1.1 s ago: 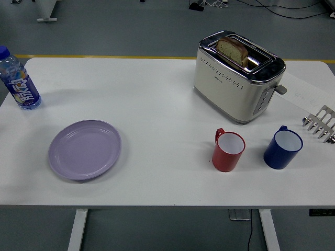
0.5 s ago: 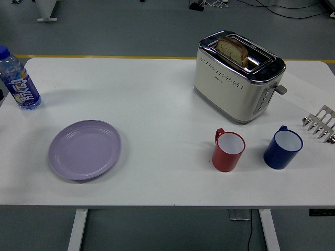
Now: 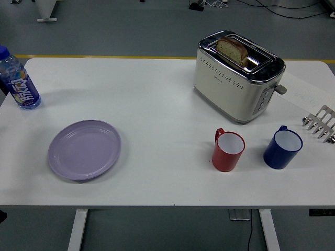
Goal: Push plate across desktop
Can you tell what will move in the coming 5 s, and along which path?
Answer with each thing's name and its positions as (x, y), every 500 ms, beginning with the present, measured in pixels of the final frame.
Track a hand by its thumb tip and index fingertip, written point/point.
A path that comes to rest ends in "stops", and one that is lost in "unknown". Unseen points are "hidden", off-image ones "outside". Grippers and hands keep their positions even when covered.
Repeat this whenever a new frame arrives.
purple plate: (85, 150) (85, 150) (85, 150) (85, 150) (90, 149) (100, 148) (113, 150) (131, 157) (152, 167) (157, 169) (157, 169)
left robot hand: outside (3, 123)/(13, 109) (19, 125)/(28, 116) (31, 124)/(40, 115) (43, 122)/(51, 114) (56, 122)/(64, 114) (71, 125)/(80, 116) (90, 129)/(100, 121) (111, 135)/(124, 125) (109, 129)/(121, 120) (66, 106)/(80, 99)

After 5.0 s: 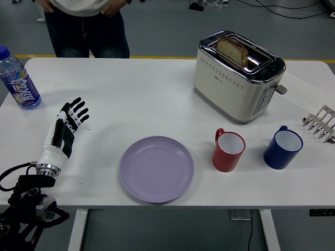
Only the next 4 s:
left robot hand: (66, 106)/(80, 99) (19, 93)/(30, 87) outside outside outside outside outside outside outside

